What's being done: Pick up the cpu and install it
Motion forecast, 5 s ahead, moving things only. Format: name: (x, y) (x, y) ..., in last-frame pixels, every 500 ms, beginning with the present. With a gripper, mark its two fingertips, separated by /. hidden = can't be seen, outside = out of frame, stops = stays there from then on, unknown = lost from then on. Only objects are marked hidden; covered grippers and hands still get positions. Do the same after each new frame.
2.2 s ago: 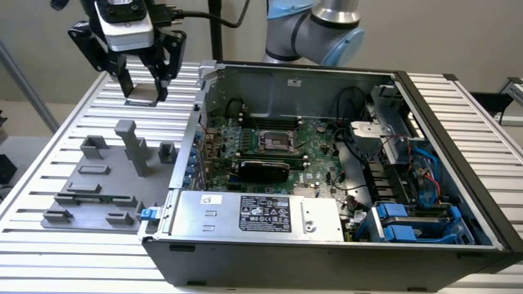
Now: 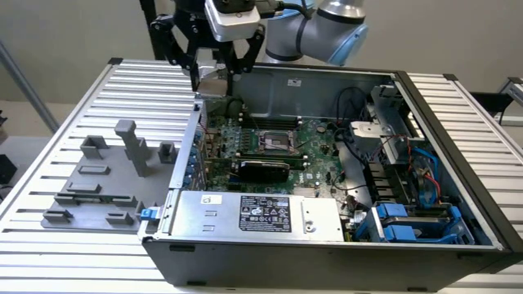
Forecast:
square silver CPU: (212, 89) (227, 85) (241, 82) (252, 79) (262, 76) (269, 75) (275, 74) (280, 75) (283, 78) (285, 81) (286, 82)
gripper: (232, 95)/(203, 92) (246, 92)/(217, 89) (257, 88)/(229, 85) (267, 84)/(240, 81) (275, 81)/(249, 78) (283, 78)/(258, 76) (288, 77)/(264, 74) (292, 79)/(269, 77) (295, 82)/(272, 80) (296, 85)/(273, 83) (298, 87)/(275, 85)

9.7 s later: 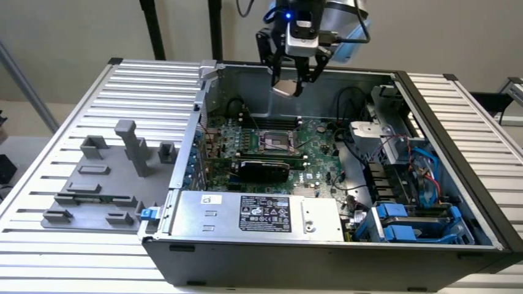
square silver CPU: (285, 88) (285, 89) (284, 91) (284, 92) (284, 94) (284, 95) (284, 96) (284, 97) (284, 98) stops
gripper: (297, 95)/(276, 87) (296, 97)/(277, 88) (295, 99)/(278, 89) (295, 100)/(278, 90) (294, 102)/(279, 90) (293, 104)/(280, 92) (292, 105)/(281, 93) (291, 107)/(282, 94) (290, 109)/(282, 95) stops

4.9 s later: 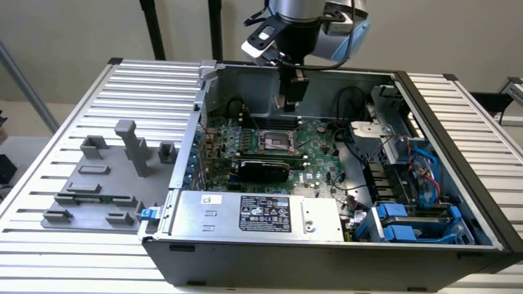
square silver CPU: (284, 101) (284, 102) (283, 104) (283, 106) (282, 109) (281, 113) (280, 117) (279, 120) (278, 124) (278, 127) (278, 130)
gripper: (288, 111)/(284, 98) (287, 113)/(285, 99) (286, 113)/(284, 99) (285, 116)/(283, 102) (284, 119)/(283, 105) (284, 123)/(282, 109) (282, 126)/(281, 112) (280, 129)/(279, 115) (280, 132)/(279, 118) (281, 136)/(279, 121) (281, 139)/(279, 125)

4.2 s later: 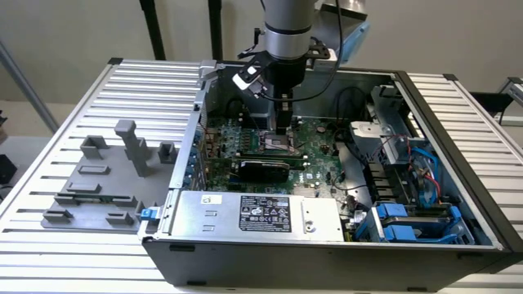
square silver CPU: (278, 125) (278, 128) (277, 131) (277, 134) (277, 136) stops
gripper: (281, 134)/(279, 120) (281, 137)/(280, 123) (280, 140)/(279, 126) (280, 142)/(279, 128) (279, 145)/(278, 131) (278, 148)/(277, 134) stops

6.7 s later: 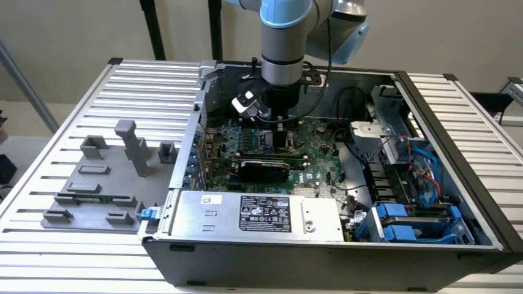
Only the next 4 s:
gripper: (278, 151)/(277, 135) (277, 151)/(277, 135) (278, 150)/(277, 134) (278, 148)/(278, 132) (278, 145)/(278, 130) (278, 142)/(278, 133) stops

